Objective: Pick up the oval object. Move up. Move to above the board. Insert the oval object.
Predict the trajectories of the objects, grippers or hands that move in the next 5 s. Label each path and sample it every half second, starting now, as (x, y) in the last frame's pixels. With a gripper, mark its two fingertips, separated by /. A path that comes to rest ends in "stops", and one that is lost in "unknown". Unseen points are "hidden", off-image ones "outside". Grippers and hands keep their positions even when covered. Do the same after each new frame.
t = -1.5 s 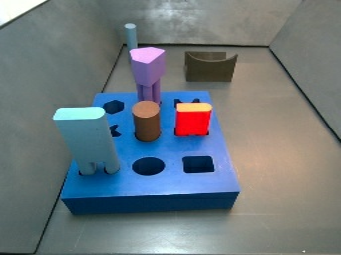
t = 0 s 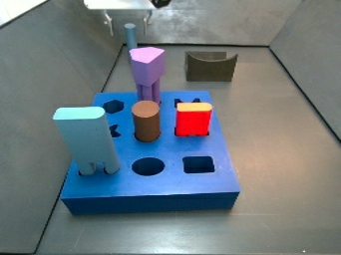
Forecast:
light blue oval peg: (132, 44) (131, 44) (130, 44) (129, 44) (128, 32) (126, 19) (122, 5) (118, 0) hidden hidden hidden
gripper: (145, 35)/(116, 36) (136, 40)/(124, 41) (136, 39)/(123, 40) (136, 40)/(123, 40) (136, 28)/(123, 29) (133, 14)/(120, 14) outside outside outside outside outside

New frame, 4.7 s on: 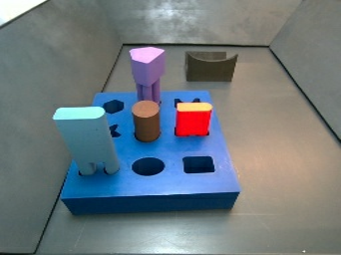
light blue oval peg: hidden hidden hidden hidden hidden (155, 13) (153, 32) (152, 66) (152, 112) (147, 138) (145, 146)
gripper: outside outside outside outside outside outside (171, 30)/(152, 20) (164, 73)/(157, 58) (163, 123)/(162, 103) (151, 145)/(155, 124) (145, 151)/(150, 129)

